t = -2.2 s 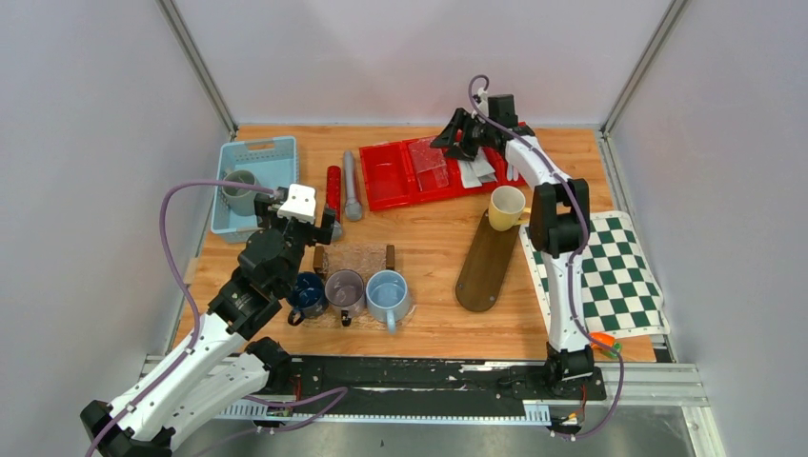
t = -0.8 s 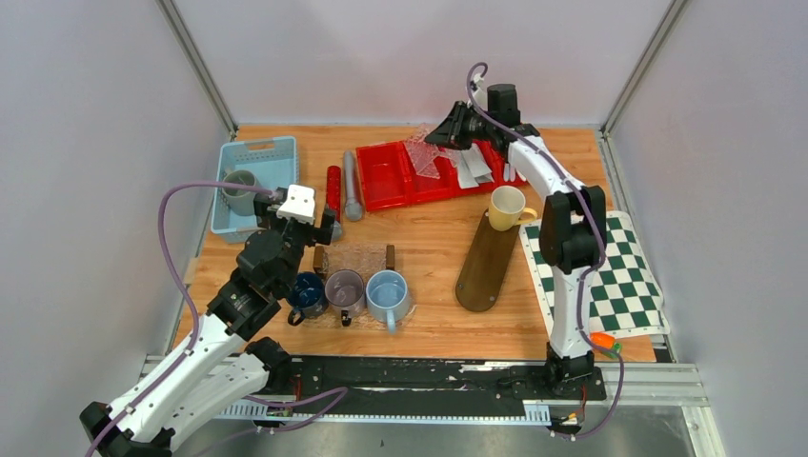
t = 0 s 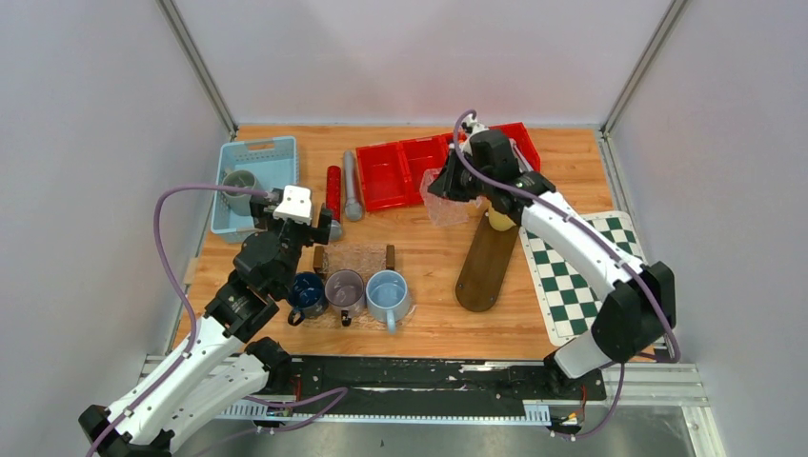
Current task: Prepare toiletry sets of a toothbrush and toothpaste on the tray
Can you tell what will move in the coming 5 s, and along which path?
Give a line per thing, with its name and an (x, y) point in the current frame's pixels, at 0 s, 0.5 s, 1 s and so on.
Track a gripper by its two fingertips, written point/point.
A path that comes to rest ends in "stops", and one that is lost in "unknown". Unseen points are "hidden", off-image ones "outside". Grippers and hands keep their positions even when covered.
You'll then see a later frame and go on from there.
clear acrylic holder: (446, 198) (473, 245) (487, 254) (489, 254) (490, 250) (489, 248) (489, 247) (489, 247) (489, 247) (490, 246) (494, 241)
robot's right gripper: (432, 188)/(435, 188) (454, 221)/(458, 222) (474, 233)/(477, 234) (477, 236)/(480, 237) (478, 231)/(481, 233) (478, 226)/(480, 228) (479, 227)/(482, 228) (479, 226)/(481, 228) (479, 225)/(483, 228) (476, 218)/(487, 225) (465, 163)/(494, 174)

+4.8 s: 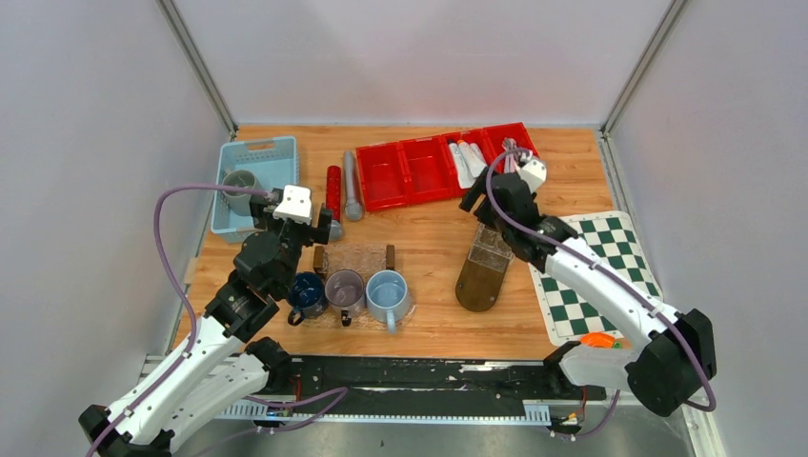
gray mug: (241, 192) (241, 192) (241, 192) hidden hidden hidden (247, 188) (247, 174) (261, 163) (322, 160) (381, 193)
robot's left gripper: (279, 195)/(322, 203) (279, 195)/(322, 203) (277, 191)/(317, 197) (235, 181)/(273, 175) (216, 192)/(244, 176) (225, 199)/(243, 183) (230, 194)/(234, 191) (227, 184)/(227, 184) (232, 162)/(233, 161) (301, 154)/(302, 154) (370, 177)/(370, 178)
robot's right gripper: (467, 195)/(493, 209) (472, 161)/(502, 170) (470, 165)/(500, 170) (477, 161)/(508, 165) (479, 164)/(509, 168) (490, 160)/(520, 166) (493, 160)/(523, 167) (494, 159)/(525, 168) (496, 158)/(528, 167) (505, 162)/(539, 172) (518, 169)/(554, 179)

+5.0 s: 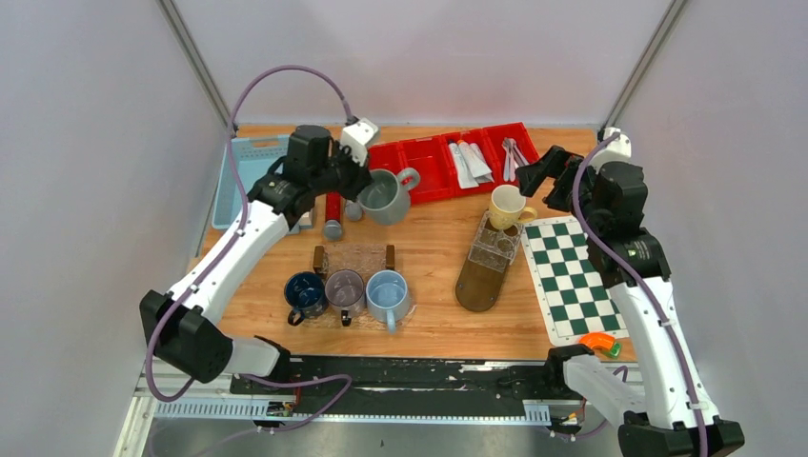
gray mug: (385, 196) (433, 255) (457, 271) (475, 281) (477, 281) stops
robot's left gripper: (373, 179)/(374, 180) (429, 233)/(429, 233) (459, 255)/(459, 256) (476, 264)/(476, 265) (481, 264)/(481, 265) (486, 257)/(487, 266) (485, 228)/(493, 260) (412, 168)/(440, 196) (290, 169)/(330, 179) (265, 182)/(306, 185) (260, 180)/(301, 182)
robot's right gripper: (519, 169)/(555, 179) (523, 180)/(560, 190) (531, 192)/(569, 203) (535, 192)/(574, 202) (536, 193)/(575, 203) (537, 194)/(575, 204) (530, 201)/(569, 210) (509, 216)/(542, 225) (467, 242)/(493, 248) (455, 257)/(472, 262) (462, 264)/(470, 266)

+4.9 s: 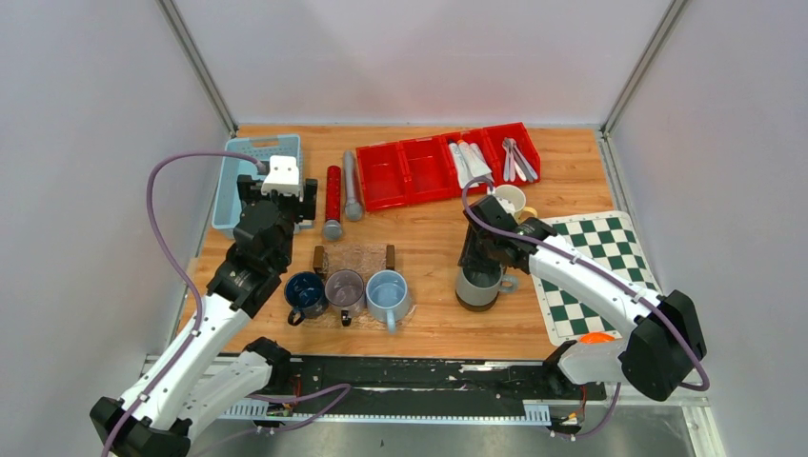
white toothpaste tube with orange cap: (473, 159) (473, 159) (473, 159) (473, 159) (473, 159) (473, 159) (473, 159) (476, 151) (478, 143) (478, 138) (465, 153)
robot's left gripper: (261, 180)/(302, 182) (260, 180)/(301, 182) (261, 181)/(302, 183) (259, 179)/(302, 181) (245, 176)/(290, 173) (214, 179)/(260, 169) (210, 181)/(256, 170) (217, 181)/(263, 174) (232, 178)/(277, 176) (269, 173)/(311, 182) (331, 175)/(362, 196)
robot's right gripper: (461, 264)/(470, 266) (464, 264)/(470, 265) (464, 264)/(476, 267) (462, 216)/(490, 222) (489, 159)/(512, 171) (481, 147)/(500, 162) (478, 152)/(494, 166) (477, 159)/(486, 167) (482, 158)/(482, 158) (487, 140)/(488, 141) (476, 155)/(476, 155)

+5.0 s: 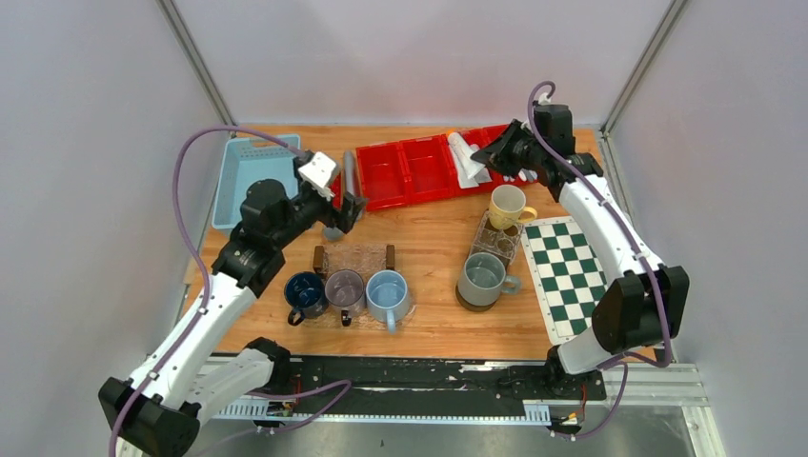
white toothpaste tube with orange cap: (465, 154) (442, 185) (442, 193) (445, 192) (447, 194) (448, 196) (440, 203) hidden hidden hidden (333, 243)
robot's left gripper: (338, 176)/(368, 199) (401, 186)/(423, 219) (446, 202)/(460, 234) (449, 206)/(460, 227) (446, 202)/(457, 218) (454, 209)/(456, 211) (447, 210)/(447, 210) (398, 204)/(398, 204) (333, 204)/(333, 204) (324, 219)/(324, 219) (326, 232)/(326, 232)
robot's right gripper: (474, 157)/(474, 157) (453, 186)/(453, 187) (451, 194)/(451, 195) (456, 195)/(456, 196) (456, 198)/(456, 198) (455, 198)/(456, 198) (448, 191)/(459, 200) (455, 171)/(480, 185) (474, 179)/(502, 193) stops

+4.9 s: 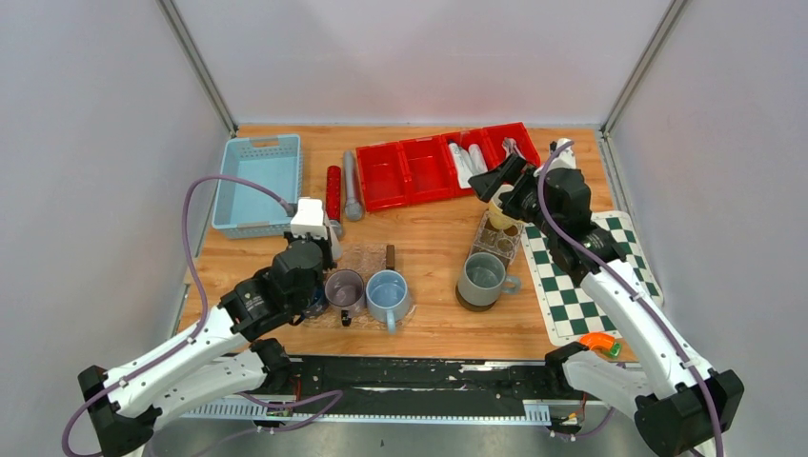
robot's left gripper: (326, 230)/(326, 230) (326, 238)/(326, 238) (328, 242)/(328, 242) (330, 247)/(330, 247) (319, 247)/(337, 248) (303, 238)/(337, 238) (302, 215)/(337, 215) (274, 199)/(310, 196) (273, 205)/(311, 205) (269, 201)/(308, 202) (272, 197)/(311, 201)
robot's right gripper: (472, 179)/(500, 193) (468, 181)/(496, 194) (466, 182)/(494, 195) (464, 184)/(492, 197) (465, 184)/(492, 197) (466, 184)/(495, 196) (467, 168)/(499, 178) (469, 160)/(498, 165) (477, 166)/(496, 161) (475, 173)/(485, 167) (484, 168)/(485, 168)

